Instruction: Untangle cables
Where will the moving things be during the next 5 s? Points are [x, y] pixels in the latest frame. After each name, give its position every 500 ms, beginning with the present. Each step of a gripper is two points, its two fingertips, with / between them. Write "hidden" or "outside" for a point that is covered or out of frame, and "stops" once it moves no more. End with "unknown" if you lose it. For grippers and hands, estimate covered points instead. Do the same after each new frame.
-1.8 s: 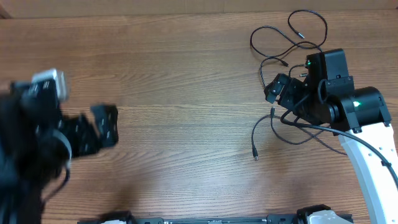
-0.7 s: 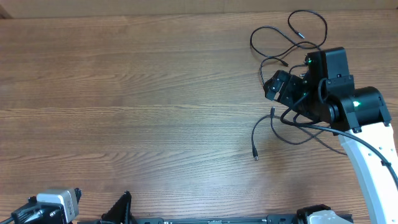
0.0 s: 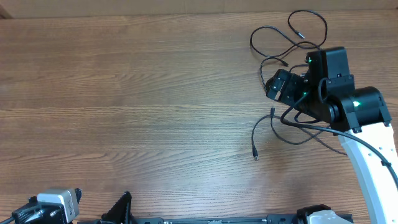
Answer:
robot's right gripper: [270, 88]/[302, 100] [271, 88]/[302, 100] [280, 99]/[313, 112] [291, 111]/[325, 122] [298, 139]/[334, 151] [299, 144]/[335, 156] [298, 129]/[335, 137] [305, 129]/[340, 134] [296, 128]/[328, 128] [291, 125]/[322, 123] [287, 127]/[320, 124]

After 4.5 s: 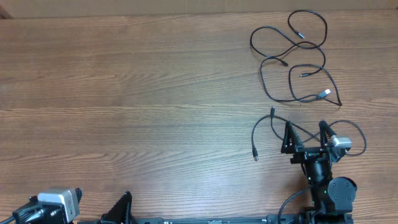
robot's left gripper: [84, 188]/[129, 191] [84, 188]/[129, 191] [84, 188]/[129, 191] [84, 188]/[129, 191] [84, 188]/[129, 191] [84, 188]/[129, 191] [84, 188]/[129, 191] [84, 188]/[129, 191] [84, 188]/[130, 191] [95, 145]/[136, 149] [109, 140]/[146, 146]

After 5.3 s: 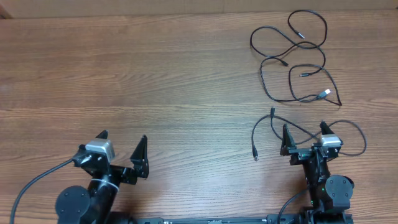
robot's left gripper: [108, 131]/[144, 136] [104, 132]/[139, 131] [103, 126]/[138, 125] [104, 133]/[136, 129] stops

